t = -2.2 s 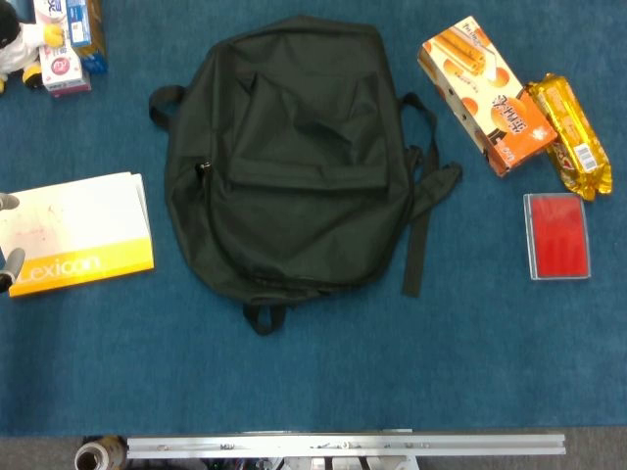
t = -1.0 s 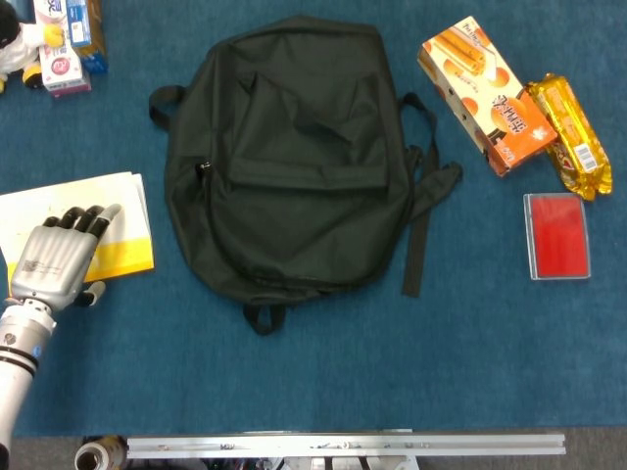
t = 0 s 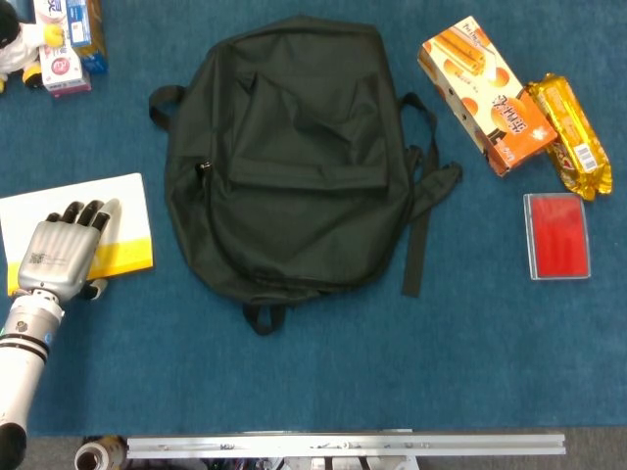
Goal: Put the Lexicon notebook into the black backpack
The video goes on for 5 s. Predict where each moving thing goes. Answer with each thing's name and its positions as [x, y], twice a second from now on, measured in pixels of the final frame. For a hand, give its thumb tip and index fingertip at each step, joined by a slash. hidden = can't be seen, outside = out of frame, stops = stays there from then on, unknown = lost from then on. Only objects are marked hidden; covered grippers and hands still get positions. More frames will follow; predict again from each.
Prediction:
white and yellow Lexicon notebook: [74, 233] [69, 220] [54, 196] [44, 187] [41, 175] [51, 164] [60, 163] [76, 174] [80, 180] [77, 183] [74, 183]
left robot hand: [103, 282]/[117, 202] [97, 261]/[104, 196] [81, 230]/[80, 192] [68, 221]/[63, 191] [71, 207]/[60, 183] [77, 199]/[69, 179] [79, 210]/[72, 190] [88, 228]/[83, 208] [89, 235]/[85, 215] [87, 238]/[83, 217] [85, 238]/[81, 217]
right robot hand: outside outside outside outside outside outside [540, 255]/[532, 154] [432, 280]/[401, 196] [367, 291]/[326, 218] [326, 294]/[284, 228] [327, 262]/[293, 210]

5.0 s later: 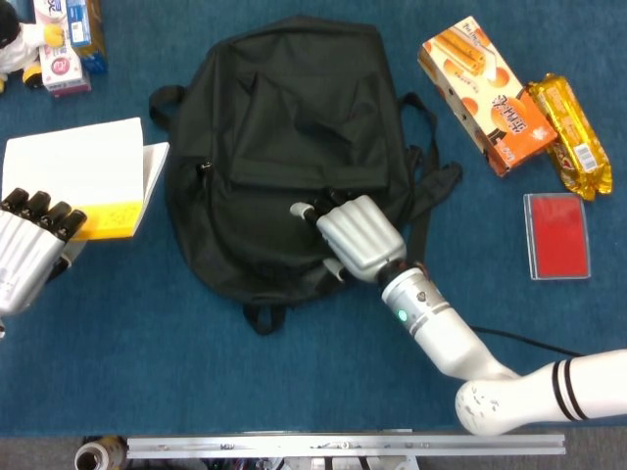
white and yellow Lexicon notebook: [74, 183] [82, 185] [108, 194] [150, 215] [186, 228] [228, 231] [251, 223] [254, 200] [262, 187] [274, 175] [284, 163]
left robot hand: [85, 238]/[81, 217] [90, 240]/[86, 219] [109, 252]/[108, 231] [140, 274]/[146, 255] [172, 285]/[182, 269] [210, 289]/[224, 276] [236, 276]/[254, 264] [246, 249]/[264, 235] [264, 235]/[281, 219] [284, 224]/[299, 206] [292, 210]/[305, 191]
right robot hand: [327, 262]/[293, 210] [326, 211]/[307, 185] [325, 160]/[312, 143] [318, 118]/[307, 99] [307, 100]/[296, 80] [302, 90]/[292, 70] [301, 88]/[291, 67] [296, 92]/[286, 71] [289, 94]/[279, 71] [282, 95]/[272, 72] [279, 95]/[270, 73]

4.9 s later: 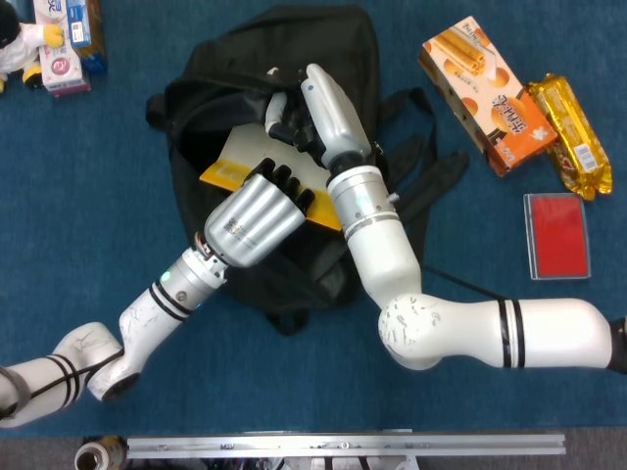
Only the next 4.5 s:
white and yellow Lexicon notebook: [287, 164] [274, 159] [274, 157] [271, 158] [267, 171] [264, 187] [263, 197] stops
black backpack: [280, 159] [279, 161] [276, 164] [277, 164] [279, 166] [279, 172] [280, 180] stops
left robot hand: [297, 211]/[311, 193] [279, 205]/[290, 185] [280, 200]/[291, 179] [276, 198]/[285, 174] [248, 213]/[257, 181] [205, 231]/[216, 179] [180, 240]/[197, 159] [135, 227]/[145, 129] [114, 218]/[120, 116] [93, 222]/[91, 121]
right robot hand: [279, 95]/[269, 73] [279, 96]/[270, 74] [277, 97]/[267, 75] [280, 94]/[271, 71] [292, 92]/[281, 69] [302, 98]/[291, 76] [305, 110]/[293, 89] [289, 171]/[283, 77] [308, 185]/[302, 62] [433, 152]/[430, 82]

